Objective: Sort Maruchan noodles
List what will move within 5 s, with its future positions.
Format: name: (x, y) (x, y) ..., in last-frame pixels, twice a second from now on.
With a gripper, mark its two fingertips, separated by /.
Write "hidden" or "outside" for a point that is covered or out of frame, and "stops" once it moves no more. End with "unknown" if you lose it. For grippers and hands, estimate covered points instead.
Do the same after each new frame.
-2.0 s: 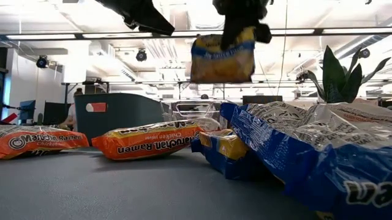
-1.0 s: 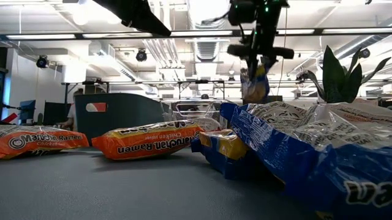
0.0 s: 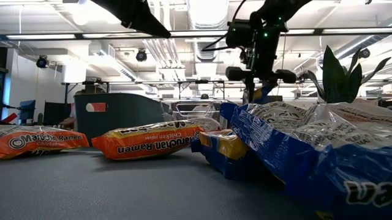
blue and yellow ramen packet: (260, 105) (260, 111) (261, 114) hidden hidden hidden hidden hidden hidden hidden hidden
robot's left gripper: (169, 37)/(169, 36) (169, 36)/(170, 35) (169, 36)/(170, 35) (169, 36)/(170, 35) (169, 36)/(170, 35) (169, 36)/(170, 35) (169, 36)/(170, 35) (168, 38)/(169, 38) (170, 36)/(168, 32) (160, 39)/(155, 26) (157, 110)/(154, 104)
robot's right gripper: (250, 103)/(257, 103) (249, 106)/(259, 106) (254, 98)/(264, 97) (259, 97)/(262, 97) (269, 105)/(269, 105) (272, 117)/(272, 117) (253, 112)/(253, 112) (247, 104)/(247, 104) (239, 82)/(239, 82) (251, 67)/(251, 67) (256, 62)/(256, 62)

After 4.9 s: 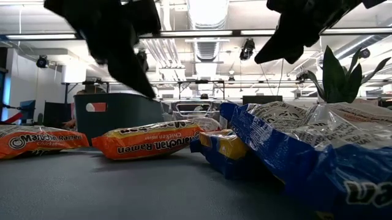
orange chicken ramen packet: (149, 140) (149, 140) (149, 140) (149, 140) (149, 140) (149, 141) (148, 140) (148, 139) (149, 138) (147, 132) (144, 125)
robot's left gripper: (153, 98)/(148, 89) (165, 119)/(165, 117) (143, 104)/(137, 99) (111, 112)/(106, 110) (109, 130)/(106, 129) (104, 146)/(102, 146) (97, 153)/(95, 152) (99, 152)/(97, 152) (99, 151)/(97, 151) (104, 141)/(102, 140) (114, 74)/(112, 71)
robot's right gripper: (256, 60)/(256, 60) (251, 70)/(251, 70) (210, 84)/(210, 84) (189, 93)/(190, 94) (181, 92)/(192, 104) (169, 108)/(191, 128) (154, 108)/(177, 132) (142, 114)/(164, 142) (144, 118)/(160, 139) (147, 120)/(157, 134) (148, 102)/(155, 113)

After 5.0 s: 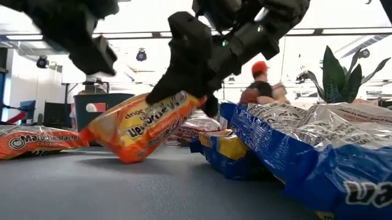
orange chicken ramen packet: (144, 125) (144, 126) (145, 127) (144, 126) (145, 110) (141, 57) (126, 45) (129, 60) (123, 86) (120, 100) (118, 107)
robot's left gripper: (114, 74)/(112, 71) (128, 74)/(123, 62) (132, 117)/(126, 105) (144, 122)/(138, 111) (141, 113)/(139, 109) (140, 55)/(137, 48) (125, 41)/(125, 39) (127, 57)/(127, 56) (121, 83)/(122, 83) (120, 98)/(121, 98) (119, 103)/(121, 103)
robot's right gripper: (148, 102)/(155, 113) (152, 100)/(157, 106) (150, 97)/(155, 103) (150, 97)/(155, 102) (149, 83)/(154, 94) (188, 24)/(186, 45) (218, 6)/(211, 30) (219, 8)/(212, 29) (216, 16)/(210, 34) stops

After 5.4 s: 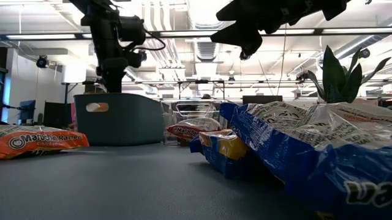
dark teal plastic bin: (121, 119) (121, 119) (121, 119) (117, 119) (113, 119) stops
robot's left gripper: (117, 101)/(119, 101) (127, 95)/(127, 95) (122, 113)/(122, 113) (111, 121)/(111, 122) (119, 110)/(119, 110) (152, 60)/(152, 60) (191, 20)/(191, 20) (219, 50)/(219, 50) (224, 40)/(224, 40) (224, 38)/(224, 38) (229, 35)/(229, 34)
robot's right gripper: (217, 17)/(211, 37) (214, 21)/(211, 39) (214, 21)/(211, 39) (214, 21)/(211, 39) (219, 36)/(219, 55) (289, 66)/(295, 84) outside (350, 117)/(350, 118) (333, 125)/(333, 125) (320, 131)/(320, 131) (283, 107)/(283, 107)

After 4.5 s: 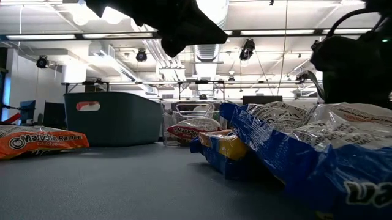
red and white ramen packet: hidden hidden hidden hidden hidden (358, 120) (349, 114) (357, 122) (357, 122) (355, 120) (342, 112)
robot's left gripper: (224, 38)/(224, 38) (229, 35)/(229, 34) (278, 36)/(278, 36) (328, 110)/(328, 110) (305, 140)/(305, 140) (297, 151)/(297, 151) (296, 156)/(296, 156) (295, 157)/(295, 157) (295, 156)/(295, 156) (296, 156)/(296, 156) (297, 154)/(297, 154)
robot's right gripper: (320, 131)/(320, 131) (283, 107)/(283, 107) (371, 90)/(371, 90) outside outside outside (377, 100)/outside (381, 85)/outside (368, 99)/(390, 126) (349, 105)/(367, 135) (344, 109)/(353, 124)

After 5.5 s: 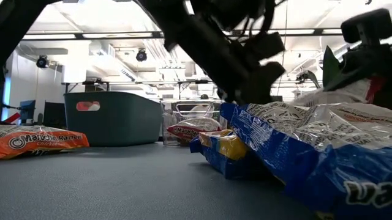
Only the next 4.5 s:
red and white ramen packet: (329, 105) (308, 79) (263, 48) (226, 60) (213, 90) (203, 109) (196, 114) (195, 116) (194, 118) (194, 119)
robot's left gripper: (279, 124)/(279, 124) (225, 61)/(225, 61) (170, 11)/(170, 11) (158, 8)/(158, 8) (152, 17)/(152, 17) (152, 18)/(152, 18) stops
robot's right gripper: (329, 94)/(334, 106) (317, 72)/(319, 85) (270, 26)/(272, 36) (215, 55)/(220, 57) (205, 91)/(211, 90) (199, 100)/(205, 98) (186, 105)/(198, 102) (176, 95)/(184, 94) (184, 107)/(184, 107) (190, 114)/(190, 114)

